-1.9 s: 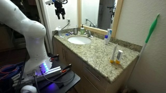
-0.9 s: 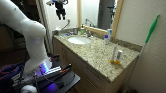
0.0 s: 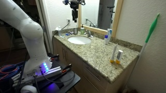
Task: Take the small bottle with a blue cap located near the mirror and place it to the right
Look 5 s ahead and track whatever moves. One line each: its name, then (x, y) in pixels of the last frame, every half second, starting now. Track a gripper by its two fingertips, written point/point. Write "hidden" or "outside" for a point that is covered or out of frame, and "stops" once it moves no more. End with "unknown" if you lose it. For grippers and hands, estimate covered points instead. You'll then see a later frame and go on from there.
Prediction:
gripper: (76, 22)/(74, 21) (90, 25)/(89, 22) (93, 25)/(92, 22) (104, 29)/(101, 27) (106, 29)/(104, 27) (107, 29)/(102, 27) (108, 31)/(104, 30) (108, 35)/(104, 33) (108, 35)/(104, 33) (108, 37)/(104, 35) (108, 38)/(105, 36)

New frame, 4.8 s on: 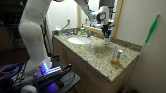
small white bottle with blue cap: (106, 40) (106, 40) (104, 35) (102, 31) (98, 37) (96, 45) (104, 52) (108, 54) (109, 52) (107, 51) (106, 51)
gripper: (108, 38)/(104, 36) (107, 38)/(105, 37) (107, 38)/(106, 37) (105, 29)/(103, 28) (98, 28)/(95, 27) (98, 42)/(96, 41) (104, 49)/(104, 47) (108, 51)/(108, 49) (108, 49)/(108, 47) (107, 48)/(108, 46) (105, 48)/(106, 46)

